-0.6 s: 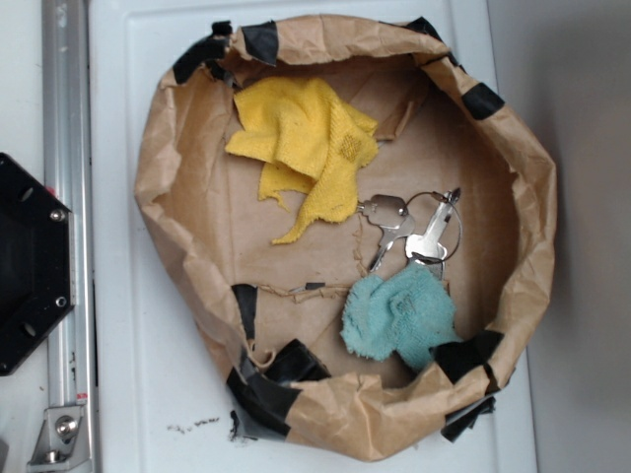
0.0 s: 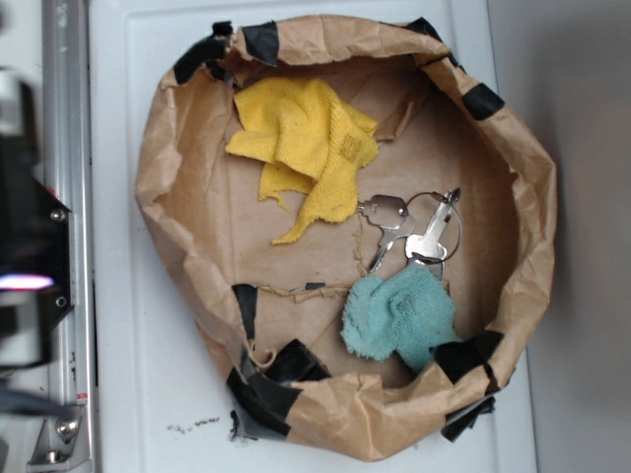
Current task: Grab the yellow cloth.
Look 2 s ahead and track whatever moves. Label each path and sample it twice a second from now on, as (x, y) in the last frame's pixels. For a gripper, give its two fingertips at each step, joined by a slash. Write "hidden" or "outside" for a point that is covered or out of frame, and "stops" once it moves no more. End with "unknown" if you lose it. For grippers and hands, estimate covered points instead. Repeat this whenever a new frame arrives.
black robot gripper: outside (283, 105)/(270, 237) (307, 108)/(295, 204) (302, 121)/(294, 175) (297, 125)/(293, 150)

